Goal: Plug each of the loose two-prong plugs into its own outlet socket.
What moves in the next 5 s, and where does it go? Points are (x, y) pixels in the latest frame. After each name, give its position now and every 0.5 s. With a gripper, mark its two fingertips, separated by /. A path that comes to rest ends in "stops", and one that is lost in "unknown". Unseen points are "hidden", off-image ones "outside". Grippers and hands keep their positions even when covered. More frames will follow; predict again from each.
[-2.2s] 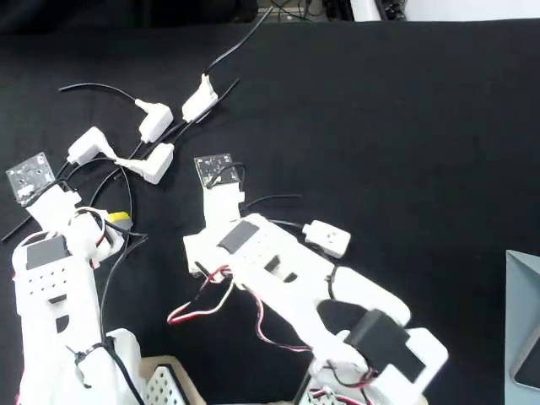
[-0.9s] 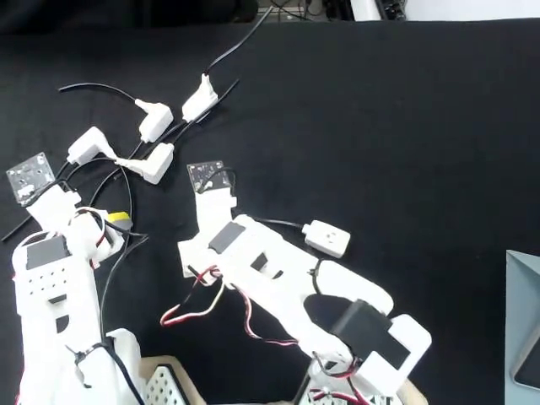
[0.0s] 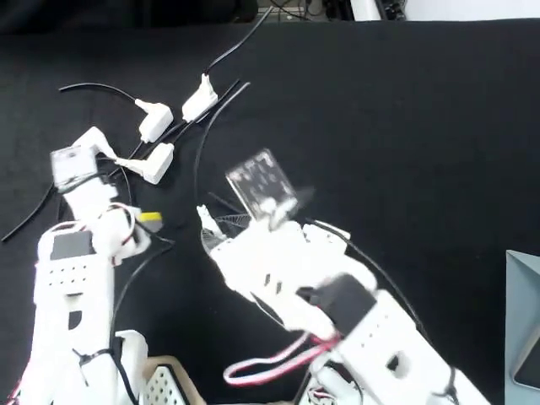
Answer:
white two-prong plug with black cord: (209, 223) (207, 230) (209, 236) (221, 234) (288, 204) (386, 179) (397, 174) stops
white outlet socket with black cord: (327, 238) (327, 238) (327, 238) (327, 238) hidden (327, 238) (327, 237) (322, 229) (296, 204) stops
left gripper: (160, 215)/(143, 218) (201, 202)/(182, 204) (215, 203)/(195, 220) (221, 202)/(202, 226) (219, 205)/(200, 214) (251, 233)/(233, 221) (281, 229)/(265, 214) (292, 220)/(279, 210) (275, 216)/(264, 206) (281, 221)/(267, 207) (287, 226)/(271, 208)
right gripper: (202, 230)/(215, 219) (199, 236)/(212, 225) (200, 239)/(213, 227) (211, 236)/(225, 223) (275, 206)/(292, 200) (375, 176)/(393, 174) (388, 170)/(404, 170) stops

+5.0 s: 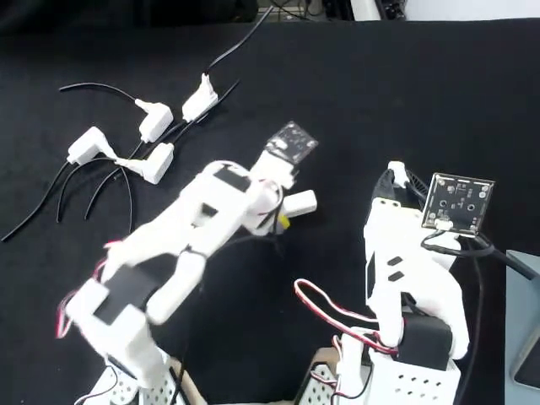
white outlet socket with black cord: (296, 204) (295, 189) (295, 186) (295, 191) (296, 195) (296, 196) (293, 185) (291, 183) (293, 183) (293, 182) (290, 188)
left gripper: (287, 226)/(271, 208) (294, 191)/(276, 177) (301, 191)/(283, 176) (306, 202)/(289, 182) (313, 199)/(293, 182) (306, 192)/(288, 176) (296, 177)/(277, 162) (304, 192)/(285, 172) (308, 193)/(288, 174) (305, 191)/(287, 173) (302, 195)/(284, 177)

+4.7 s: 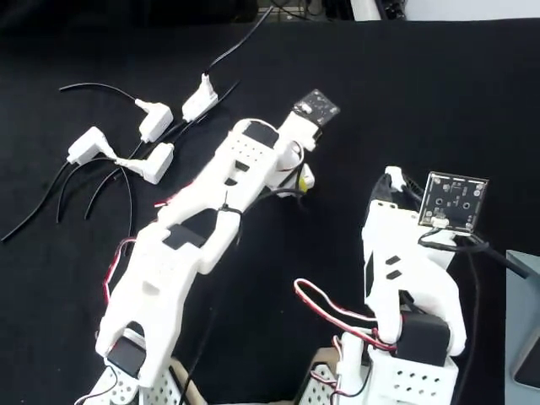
white two-prong plug with black cord: (395, 178) (395, 178) (377, 178) (355, 181) (347, 183) (320, 192) (255, 213) (238, 221) (234, 228) (231, 234) hidden
white outlet socket with black cord: (293, 181) (288, 193) (246, 206) (218, 226) (222, 246) (223, 248) (222, 249) stops
left gripper: (304, 191)/(286, 174) (300, 197)/(282, 180) (256, 215)/(238, 195) (226, 239)/(211, 217) (218, 254)/(203, 235) (190, 242)/(171, 231) (141, 228)/(122, 230) (131, 223)/(112, 230) stops
right gripper: (386, 174)/(402, 174) (386, 174)/(402, 174) (367, 175)/(384, 174) (346, 180)/(363, 177) (337, 182)/(354, 179) (311, 192)/(327, 188) (246, 215)/(261, 209) (230, 225)/(244, 218) (227, 233)/(240, 225) (226, 240)/(238, 232) (230, 244)/(243, 236)

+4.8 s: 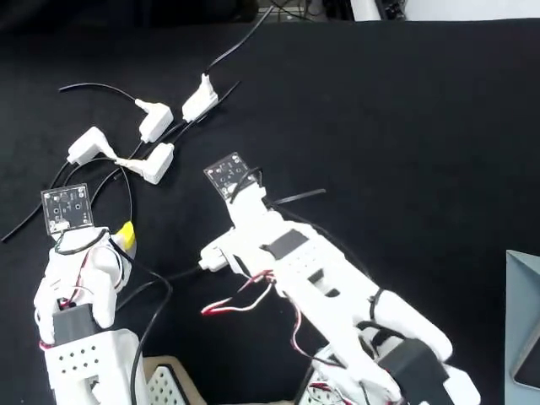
white two-prong plug with black cord: hidden hidden (230, 240) (230, 240) hidden hidden hidden (210, 163) stops
white outlet socket with black cord: (221, 252) (221, 253) (221, 254) (221, 254) (221, 250) (220, 243) hidden (186, 168) stops
left gripper: (131, 221)/(112, 230) (136, 225)/(117, 233) (142, 229)/(123, 237) (183, 250)/(163, 252) (216, 259)/(197, 252) (229, 253)/(211, 237) (189, 186)/(170, 177) (186, 170)/(157, 164) (173, 186)/(145, 181) (156, 204)/(133, 202) (142, 207)/(127, 219)
right gripper: (226, 243)/(239, 235) (236, 246)/(249, 238) (246, 249)/(260, 241) (275, 238)/(288, 232) (291, 229)/(304, 224) (290, 227)/(303, 223) (290, 226)/(303, 222) (290, 225)/(302, 221) (289, 222)/(302, 218) (290, 214)/(301, 211) (296, 204)/(304, 203)

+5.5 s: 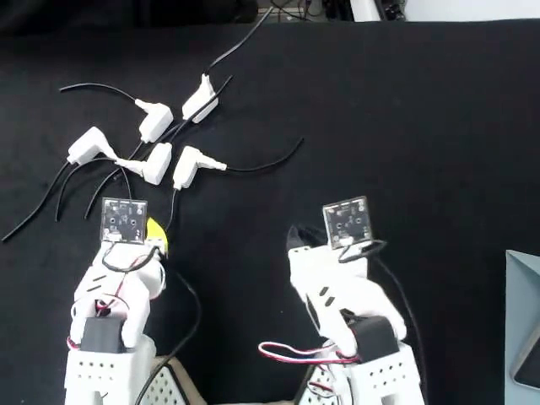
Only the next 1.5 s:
left gripper: (149, 218)/(137, 233) (155, 240)/(142, 249) (161, 262)/(148, 265) (165, 279)/(152, 278)
right gripper: (292, 225)/(300, 224) (296, 245)/(304, 244) (300, 266)/(308, 263) (303, 282)/(311, 278)

